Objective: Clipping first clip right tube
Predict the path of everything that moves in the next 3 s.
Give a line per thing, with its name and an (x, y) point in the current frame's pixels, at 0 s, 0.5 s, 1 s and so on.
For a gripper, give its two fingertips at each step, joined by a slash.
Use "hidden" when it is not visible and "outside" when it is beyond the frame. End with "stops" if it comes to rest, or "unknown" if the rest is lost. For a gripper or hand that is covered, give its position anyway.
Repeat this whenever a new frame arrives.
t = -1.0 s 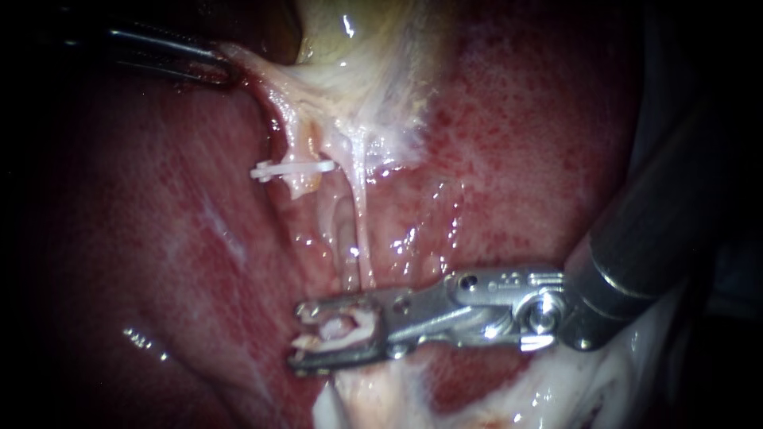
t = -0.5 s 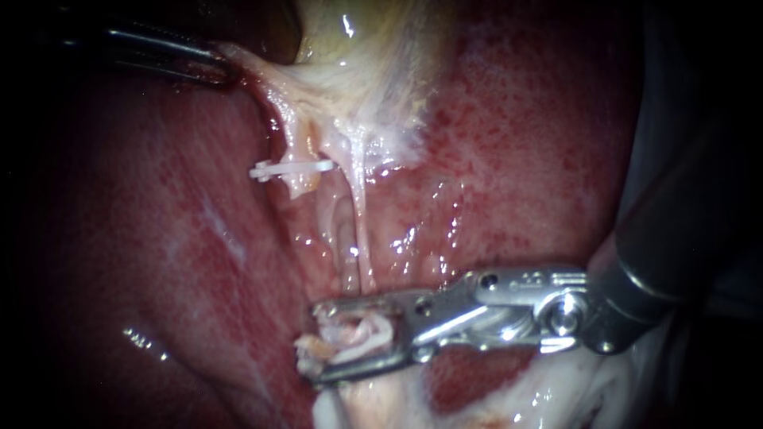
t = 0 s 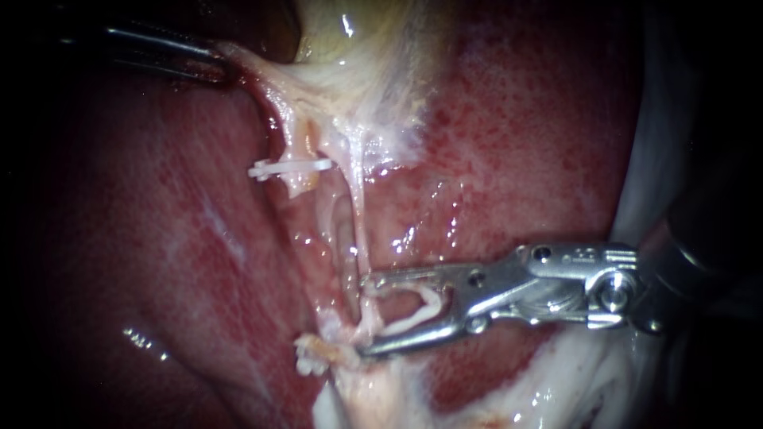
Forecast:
white surgical clip: (408, 309) (389, 309) (370, 310) (361, 315) (360, 334) (353, 334) (351, 330)
clipped tube stump: (328, 355) (326, 361) (325, 366) (319, 367) (312, 367) (314, 373) (314, 373)
right gripper: (364, 282)/(359, 352) (351, 284)/(341, 350) (339, 285)/(324, 349) (320, 295)/(315, 355) (310, 314)/(315, 377) (303, 330)/(302, 357) (299, 335)/(297, 351)

